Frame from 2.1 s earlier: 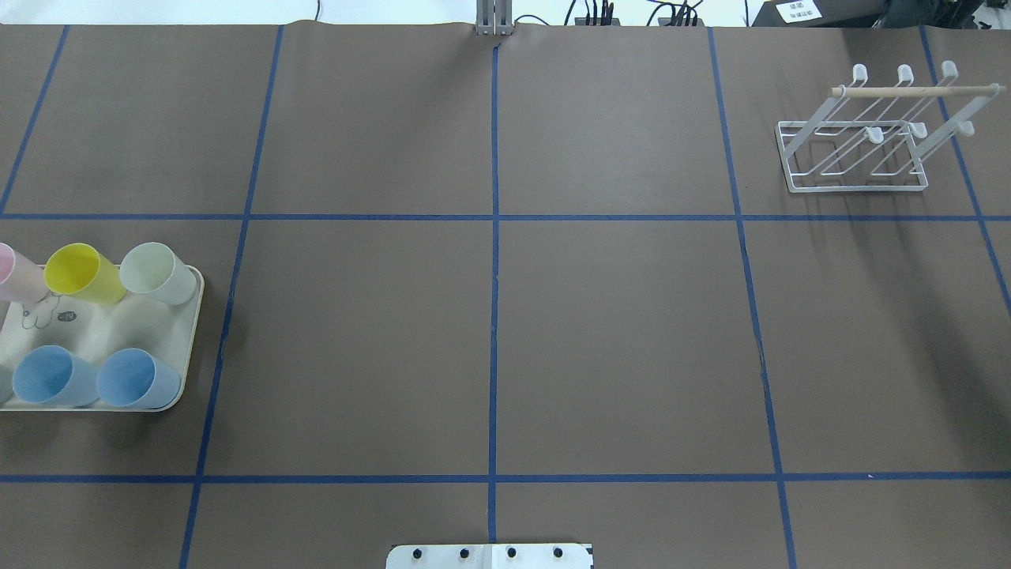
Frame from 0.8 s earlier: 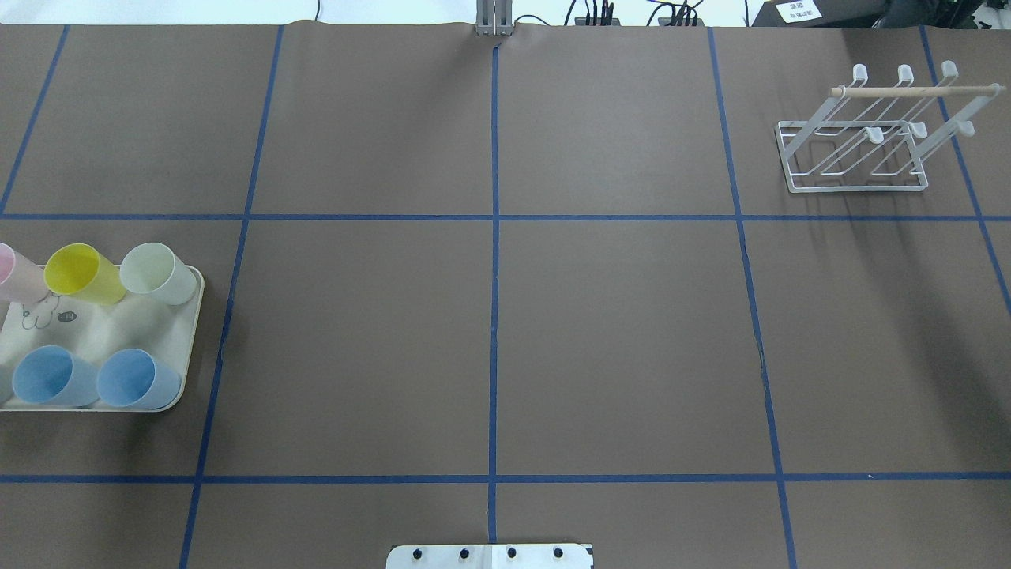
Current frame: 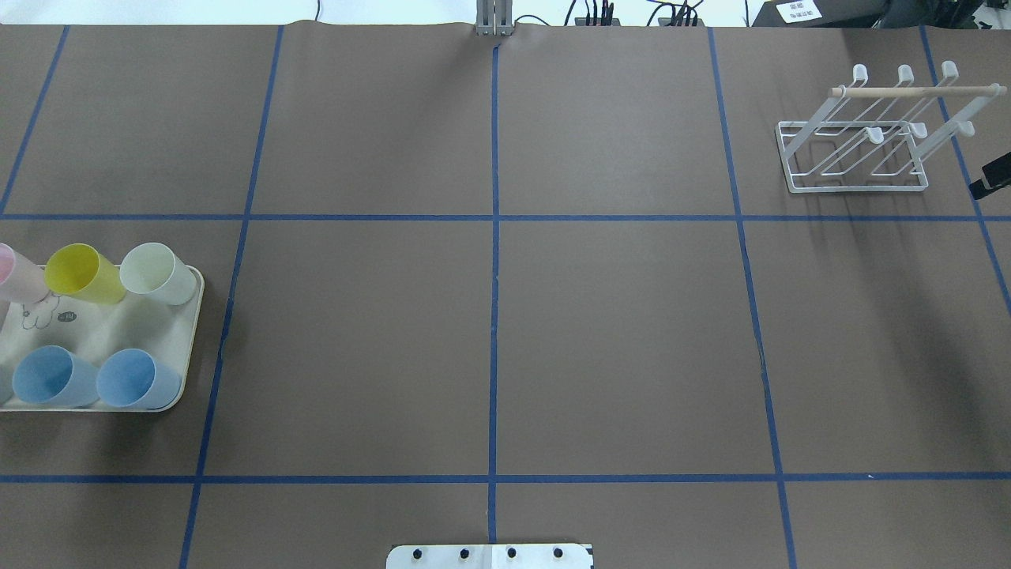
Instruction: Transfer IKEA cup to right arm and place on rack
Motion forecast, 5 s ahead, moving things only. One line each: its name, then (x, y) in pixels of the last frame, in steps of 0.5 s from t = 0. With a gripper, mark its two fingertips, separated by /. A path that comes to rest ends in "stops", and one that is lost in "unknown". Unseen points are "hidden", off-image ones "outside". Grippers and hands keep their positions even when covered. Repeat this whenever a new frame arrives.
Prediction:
pink cup: (16, 275) (16, 275) (16, 275) hidden hidden (47, 150) (224, 151) (381, 174) (419, 168) (457, 161) (478, 164)
robot's left gripper: outside outside outside outside outside (44, 152)/(45, 151) (234, 175)/(235, 174) (353, 192)/(354, 190) (391, 185)/(392, 183) (424, 197)/(424, 194) (448, 209)/(449, 206)
robot's right gripper: (974, 193)/outside (967, 197)/outside (961, 200)/outside (945, 200)/(999, 189) (865, 203)/(917, 195) (726, 195)/(777, 198) (661, 173)/(705, 192) (589, 150)/(616, 192) (557, 160)/(551, 211) (535, 147)/(524, 203) (526, 146)/(515, 202)

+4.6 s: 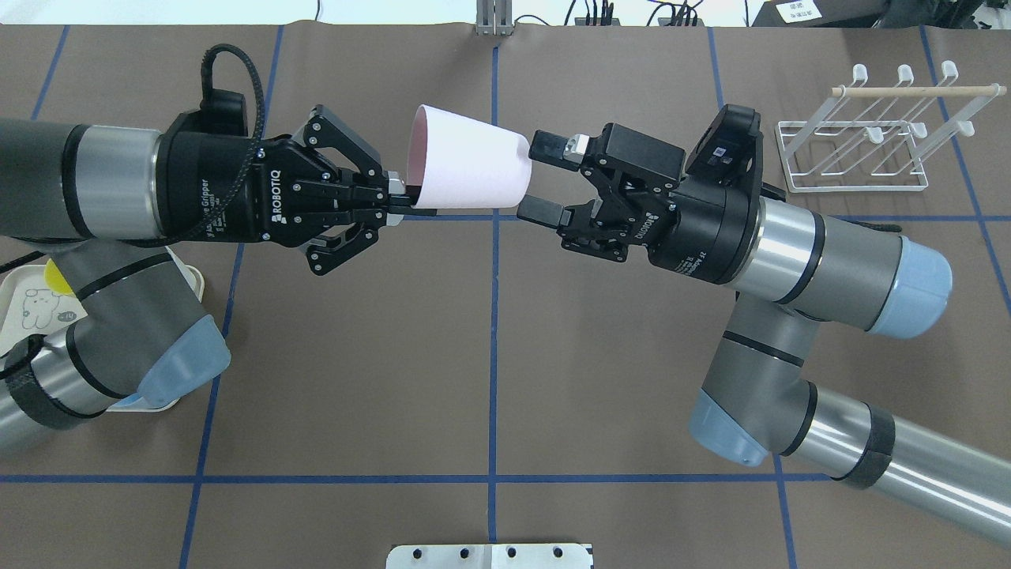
pink cup: (468, 160) (482, 165) (487, 172) (490, 179) (498, 179) (513, 167) (528, 154) (603, 122) (733, 91) (867, 89) (945, 111)
robot's left gripper: (435, 202)/(435, 199) (449, 209)/(449, 206) (451, 212)/(451, 209) (457, 225)/(457, 222) (457, 223)/(457, 220) (455, 223)/(457, 184) (409, 228)/(405, 133) (367, 222)/(365, 146) (362, 219)/(362, 149) (361, 223)/(362, 155) (358, 227)/(359, 161)
robot's right gripper: (532, 146)/(520, 202) (525, 146)/(514, 203) (528, 152)/(512, 207) (527, 152)/(511, 207) (519, 155)/(506, 201) (517, 157)/(505, 198) (527, 147)/(515, 187) (609, 105)/(611, 133) (755, 60)/(779, 70) (890, 61)/(928, 47) (946, 107)/(990, 86)

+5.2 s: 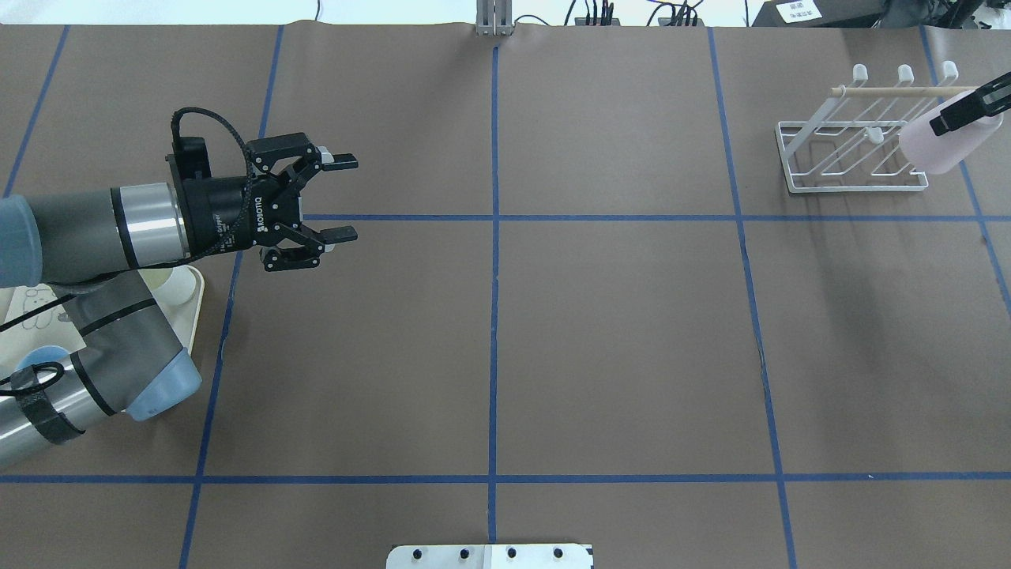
pink cup: (948, 133) (916, 139) (906, 128) (892, 136) (877, 144) (861, 152) stops
robot's left gripper: (355, 229)/(356, 164) (353, 231)/(352, 168) (353, 232)/(353, 169) (353, 232)/(353, 169) (352, 232)/(353, 170) (337, 230)/(340, 172) (221, 227)/(239, 191) (42, 171)/(70, 144) outside outside outside
robot's right gripper: (935, 127)/(977, 107) (905, 129)/(946, 111) (893, 117)/(933, 100) (883, 116)/(922, 99) (873, 125)/(918, 106) (866, 123)/(919, 101) (818, 126)/(877, 112) (767, 147)/(826, 139) (740, 168)/(796, 161) (731, 174)/(787, 167) (722, 180)/(777, 172)

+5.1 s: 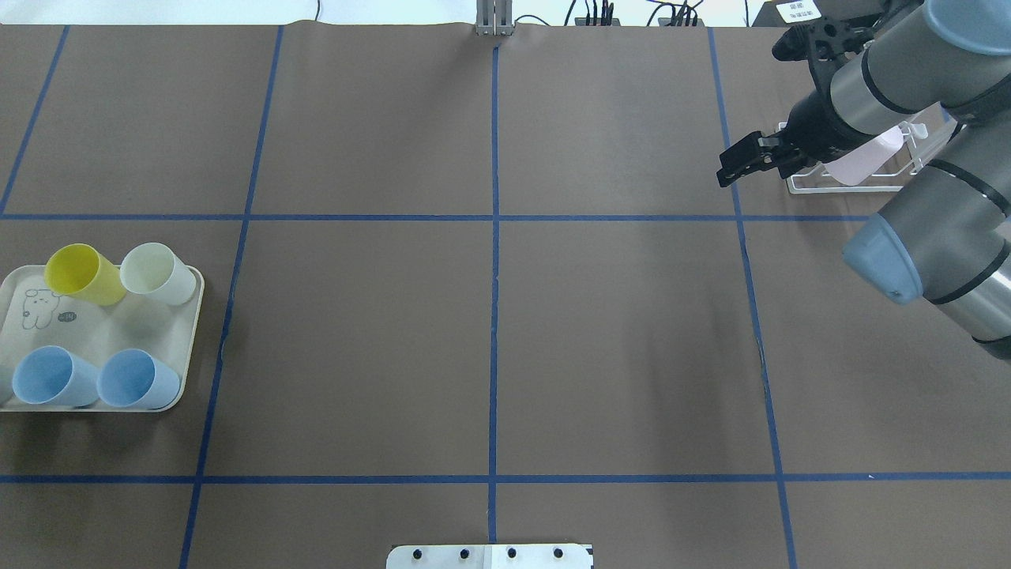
grey cup: (3, 384) (3, 384) (3, 377) (13, 257) (67, 157) (267, 125) (435, 118) (449, 99) (462, 80) (468, 82) (471, 88)
robot's left gripper: outside outside outside outside (52, 157)/(53, 156) (303, 145)/(304, 143) (441, 157)/(442, 154) (459, 151)/(460, 148) (455, 128)/(455, 124) (459, 123)/(459, 120) (467, 137)/(466, 134)
robot's right gripper: (722, 180)/(777, 172) (718, 185)/(773, 177) (717, 186)/(772, 178) (705, 177)/(760, 168) (647, 153)/(703, 160) (587, 113)/(632, 150) (553, 88)/(577, 145) (528, 70)/(537, 138) (524, 78)/(529, 145) (510, 71)/(511, 142) (506, 66)/(506, 138)

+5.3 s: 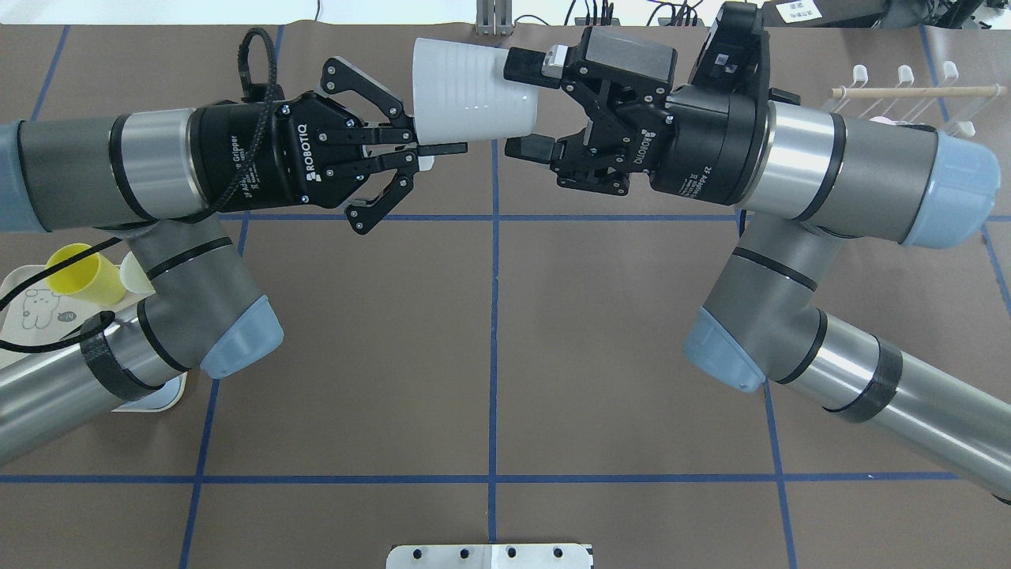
grey cup: (474, 92) (474, 93) (475, 95) (475, 96) (475, 96) (473, 96) (481, 103) (543, 121) (663, 108) (774, 100) (861, 108)
robot's left gripper: (467, 140)/(466, 136) (467, 141)/(467, 137) (468, 143)/(467, 140) (468, 144)/(468, 140) (469, 145)/(468, 141) (468, 149)/(467, 138) (456, 188)/(446, 94) (416, 185)/(402, 89) (399, 175)/(386, 89) (395, 177)/(385, 95) (396, 179)/(386, 99)
robot's right gripper: (506, 67)/(507, 139) (505, 68)/(506, 138) (504, 68)/(504, 136) (505, 67)/(505, 135) (507, 61)/(506, 129) (499, 68)/(499, 121) (503, 72)/(503, 124) (565, 98)/(561, 138) (655, 125)/(667, 142) (842, 56)/(869, 64) (989, 77)/outside

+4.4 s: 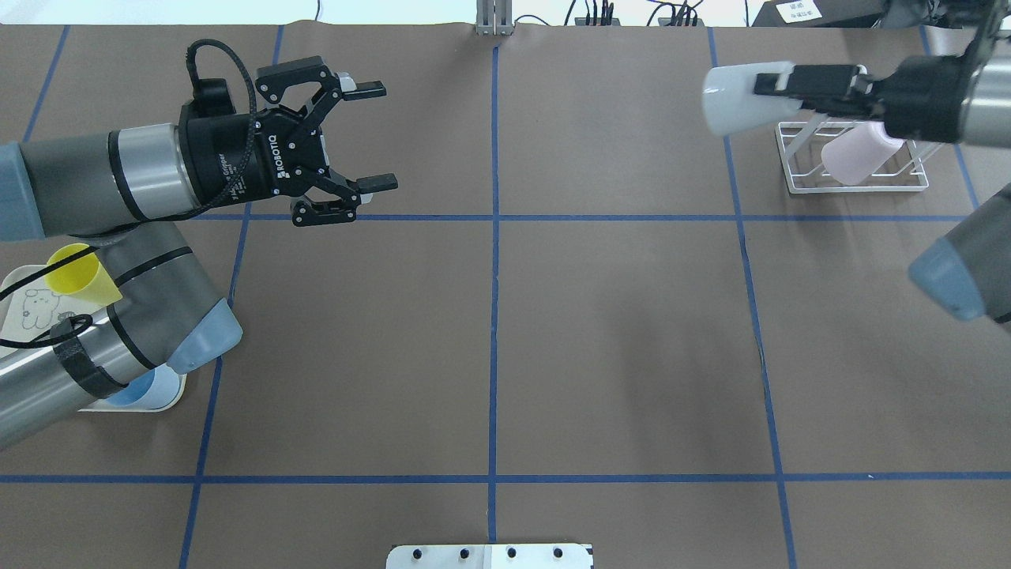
grey cup: (750, 98) (837, 105) (923, 113) (962, 116) (952, 114) (945, 114) (940, 120) (930, 128) (917, 136) (908, 145) (908, 145)
robot's left gripper: (396, 176)/(385, 93) (395, 178)/(386, 98) (396, 183)/(388, 103) (397, 184)/(388, 106) (397, 184)/(389, 106) (397, 185)/(389, 106) (397, 185)/(389, 106) (397, 185)/(389, 106) (395, 180)/(387, 102) (339, 176)/(340, 117) (174, 104)/(191, 62)
robot's right gripper: (780, 75)/(804, 86) (967, 63)/(1004, 59) (979, 93)/outside (957, 106)/(1002, 96) (944, 104)/(988, 93) (934, 103)/(978, 92) (929, 114)/(972, 103) (915, 120)/(957, 109) (892, 118)/(945, 104) (877, 103)/(933, 90) (843, 96)/(899, 92)

